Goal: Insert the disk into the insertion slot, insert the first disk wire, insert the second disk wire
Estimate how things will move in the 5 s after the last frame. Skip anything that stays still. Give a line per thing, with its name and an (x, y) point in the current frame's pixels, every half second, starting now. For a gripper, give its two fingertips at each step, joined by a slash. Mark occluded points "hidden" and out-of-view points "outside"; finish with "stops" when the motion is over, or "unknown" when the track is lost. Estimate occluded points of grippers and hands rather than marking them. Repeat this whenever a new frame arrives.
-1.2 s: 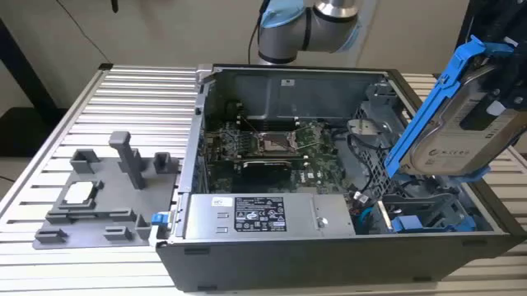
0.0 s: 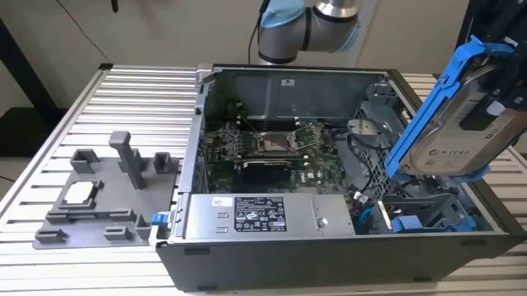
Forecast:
hard disk in blue caddy: (471, 117) (468, 122) (466, 127) (463, 133) (460, 138) (458, 142) (455, 147) (453, 151) (451, 155) (450, 159) (449, 163)
gripper: (455, 112)/(469, 127) (454, 115)/(467, 131) (452, 121)/(465, 137) (449, 126)/(462, 142) (448, 131)/(460, 146) (446, 135)/(458, 151) (444, 139)/(455, 155) (442, 143)/(453, 158) (441, 147)/(452, 162) (442, 151)/(453, 166) (443, 154)/(455, 169)

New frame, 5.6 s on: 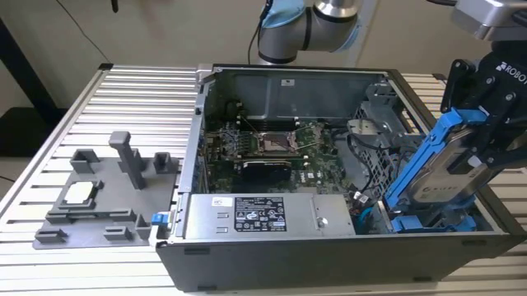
hard disk in blue caddy: (448, 167) (447, 170) (445, 172) (444, 175) (442, 178) (440, 182) (439, 185) (437, 188) (437, 188) (428, 201) (413, 221)
gripper: (444, 156)/(456, 171) (442, 158)/(454, 173) (442, 161)/(453, 176) (441, 164)/(452, 179) (436, 167)/(446, 182) (433, 171)/(443, 185) (429, 175)/(439, 189) (427, 178)/(437, 192) (427, 178)/(437, 192) (426, 175)/(439, 194) (427, 170)/(443, 194)

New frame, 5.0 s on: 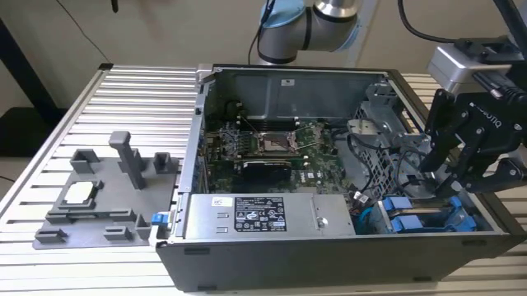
gripper: (427, 170)/(443, 194) (432, 164)/(448, 187) (435, 163)/(452, 186) (446, 160)/(463, 183) (456, 157)/(474, 181) (458, 157)/(477, 181) (462, 158)/(480, 181) (461, 158)/(480, 180) (454, 155)/(472, 176) stops

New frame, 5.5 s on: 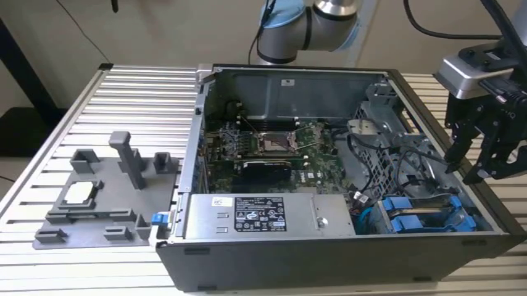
gripper: (452, 160)/(471, 181) (451, 159)/(469, 179) (449, 157)/(467, 177) (449, 157)/(467, 177) (451, 161)/(464, 175) (455, 165)/(459, 170) (454, 167)/(458, 172) (454, 168)/(458, 173) (454, 168)/(458, 173) (454, 170)/(459, 175) (454, 173)/(459, 178)

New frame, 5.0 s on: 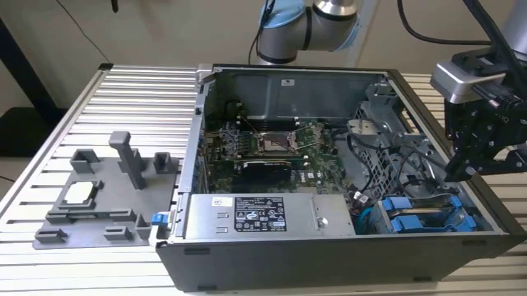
gripper: (454, 173)/(459, 178) (455, 177)/(460, 182) (458, 182)/(463, 187) (458, 182)/(463, 188) (458, 182)/(463, 188) (457, 184)/(462, 189) (453, 185)/(458, 190) (449, 187)/(454, 193) (446, 189)/(451, 194) (444, 190)/(448, 195) (441, 189)/(445, 195)

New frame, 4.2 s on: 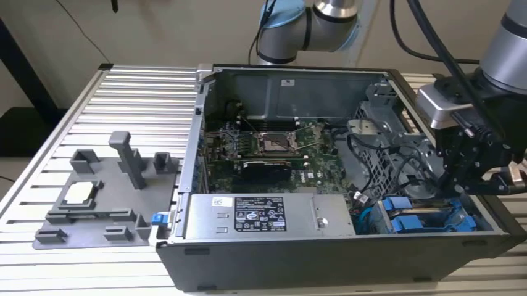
gripper: (445, 189)/(449, 195) (443, 190)/(447, 195) (441, 190)/(445, 195) (440, 191)/(444, 196) (440, 191)/(444, 197) (440, 192)/(443, 197) (439, 193)/(443, 198) (438, 194)/(442, 199) stops

